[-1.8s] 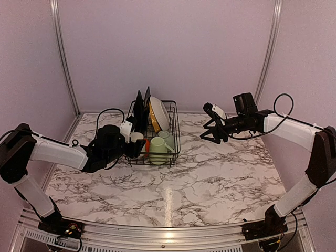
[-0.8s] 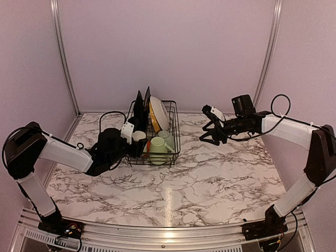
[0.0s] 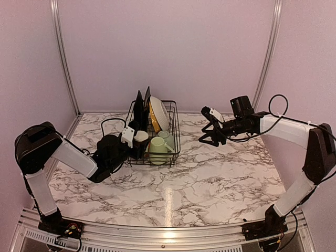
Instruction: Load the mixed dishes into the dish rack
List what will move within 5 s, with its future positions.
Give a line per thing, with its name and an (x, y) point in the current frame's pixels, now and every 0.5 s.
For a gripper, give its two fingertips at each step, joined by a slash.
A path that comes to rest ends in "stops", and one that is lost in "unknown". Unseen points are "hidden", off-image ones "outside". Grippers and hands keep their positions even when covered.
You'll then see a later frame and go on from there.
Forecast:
white cup with brown band: (141, 142) (144, 142) (146, 142) (142, 131) (137, 119) (134, 117) (134, 117) (137, 124) (137, 126) (133, 124) (130, 122)
light green mug: (159, 151) (161, 150) (164, 149) (164, 149) (164, 149) (160, 148) (158, 147) (168, 129) (180, 127) (192, 138) (205, 149)
robot's left gripper: (137, 133)/(150, 141) (150, 133)/(160, 142) (145, 133)/(155, 143) (139, 125)/(150, 133) (131, 107)/(143, 113) (128, 105)/(141, 111) (128, 105)/(141, 111) (130, 110)/(143, 116) (136, 119)/(148, 125) (135, 117)/(147, 123) (127, 109)/(140, 113)
robot's right gripper: (200, 140)/(203, 131) (199, 141)/(202, 132) (197, 136)/(200, 128) (179, 136)/(182, 127) (173, 146)/(176, 138) (167, 148)/(168, 145) (167, 147)/(167, 145) (176, 128)/(177, 126) (192, 122)/(192, 120) (214, 136)/(215, 135) (215, 154)/(215, 153)

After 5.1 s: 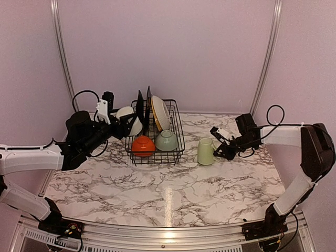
white cup with brown band: (129, 121) (110, 142) (106, 159) (107, 164) stops
robot's left gripper: (123, 110)/(136, 115) (99, 135)/(113, 136) (99, 152)/(112, 151) (99, 156)/(113, 157) (98, 156)/(114, 158) (100, 128)/(119, 127) (116, 126)/(128, 123) (127, 138)/(132, 136) (127, 137)/(128, 137) (127, 137)/(128, 137) (127, 140)/(129, 140)
robot's right gripper: (214, 154)/(215, 153) (214, 155)/(218, 149) (215, 143)/(219, 136) (207, 138)/(211, 131) (184, 133)/(188, 125) (161, 136)/(165, 126) (150, 150)/(155, 135) (147, 150)/(152, 135) (144, 149)/(150, 136) (140, 147)/(147, 136) (146, 146)/(151, 133)

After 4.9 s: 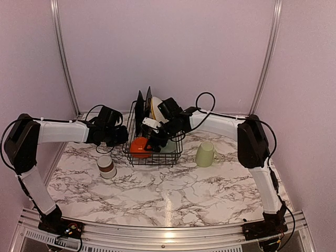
black wire dish rack: (154, 133) (155, 149) (155, 155) (155, 156) (156, 155) (156, 154) (156, 155) (156, 155) stops
orange bowl: (141, 148) (140, 165) (140, 172) (140, 173) (140, 172) (140, 172) (140, 173) (140, 173) (140, 173) (140, 174) (139, 176)
pale blue-green bowl: (165, 143) (166, 162) (167, 169) (167, 171) (168, 170) (168, 170) (168, 171) (168, 171) (168, 171) (168, 171) (167, 174)
large white ribbed bowl: (161, 114) (166, 129) (168, 135) (169, 137) (169, 136) (169, 136) (169, 136) (169, 137) stops
yellow dish: (156, 116) (159, 130) (161, 135) (161, 137) (161, 136) (161, 136) (161, 136) (161, 137) stops
black square plate: (139, 113) (141, 125) (143, 129) (143, 130) (140, 130) (135, 130) (135, 130) (135, 131) stops
black square plate: (148, 111) (150, 124) (152, 129) (152, 130) (149, 129) (144, 129) (143, 130) (143, 131) stops
robot's left gripper: (127, 139)/(128, 138) (126, 153)/(127, 153) (124, 160)/(125, 160) stops
robot's right gripper: (146, 150)/(151, 137) (159, 148)/(162, 131) (168, 152)/(170, 136) (151, 157)/(152, 140) (135, 157)/(139, 142) (136, 160)/(140, 147) (142, 161)/(144, 142) (140, 169)/(139, 150) (143, 180)/(139, 161) (135, 174)/(133, 153) (143, 169)/(143, 149)

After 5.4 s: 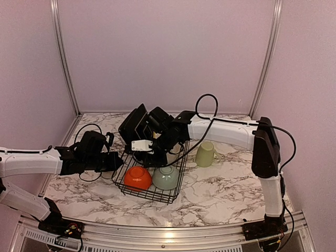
robot's left gripper: (123, 162)/(123, 162) (123, 162)/(124, 162) (122, 162)/(123, 162) (122, 162)/(123, 162) (122, 162)/(123, 162) (122, 162)/(123, 162) (122, 162)/(123, 162) (122, 153)/(129, 153) (136, 115)/(146, 115) (152, 129)/(160, 129) (151, 132)/(155, 131)
robot's right gripper: (145, 167)/(144, 161) (137, 183)/(136, 180) (142, 162)/(143, 159) (140, 163)/(140, 153) (155, 144)/(159, 124) (166, 138)/(173, 119) (166, 133)/(174, 115) (170, 130)/(177, 111) (180, 125)/(188, 108) (194, 131)/(202, 116) (192, 132)/(198, 117)

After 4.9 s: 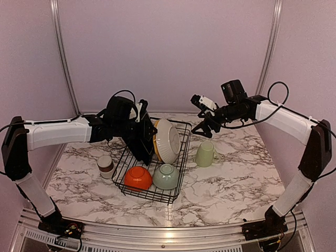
black square plate: (133, 135) (133, 135) (133, 135) (133, 135) (133, 135) (133, 135) (132, 135) (133, 135) (137, 132) (138, 132) (140, 132)
black square plate: (141, 134) (141, 134) (141, 134) (141, 134) (142, 134) (142, 134) (141, 134) (142, 134) (145, 133) (147, 132) (148, 131)
robot's left gripper: (152, 132)/(157, 131) (153, 136)/(155, 136) (159, 135)/(162, 135) (164, 136)/(165, 136) (161, 132)/(162, 132) (155, 119)/(156, 119) (148, 95)/(149, 94) (143, 126)/(151, 125) (147, 132)/(152, 132) (156, 141)/(162, 142) (155, 138)/(160, 139)
robot's right gripper: (193, 132)/(199, 116) (187, 139)/(192, 123) (184, 142)/(189, 126) (183, 143)/(188, 127) (183, 143)/(188, 127) (183, 143)/(188, 127) (182, 143)/(187, 126) (182, 143)/(187, 126) (181, 144)/(186, 128) stops

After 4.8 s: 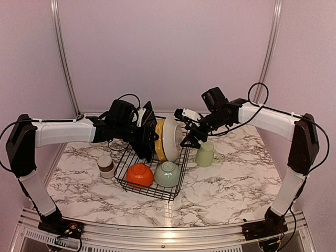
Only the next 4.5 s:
black wire dish rack: (157, 157) (157, 156) (158, 154) (158, 154) (158, 154) (158, 154) (158, 154) (158, 154) (158, 153) (162, 151)
orange bowl: (140, 176) (140, 175) (141, 172) (141, 172) (141, 172) (141, 172) (141, 172) (141, 172) (141, 172) (145, 169)
pale blue-green bowl: (167, 174) (168, 173) (169, 171) (169, 171) (169, 171) (169, 171) (169, 171) (169, 171) (169, 171) (173, 168)
yellow dish: (162, 140) (163, 139) (166, 138) (161, 129) (154, 121) (154, 120) (156, 120) (158, 121) (157, 129) (160, 132)
black square plate: (139, 132) (141, 131) (144, 129) (142, 130) (139, 130) (139, 130) (139, 130) (139, 130) (141, 129) (145, 127)
robot's left gripper: (154, 137)/(159, 138) (158, 138)/(162, 138) (165, 141)/(167, 141) (161, 134)/(164, 134) (153, 124)/(156, 125) (152, 124)/(155, 124) (153, 123)/(156, 123) (157, 124)/(159, 124) (155, 132)/(157, 133) (159, 134)/(161, 135)

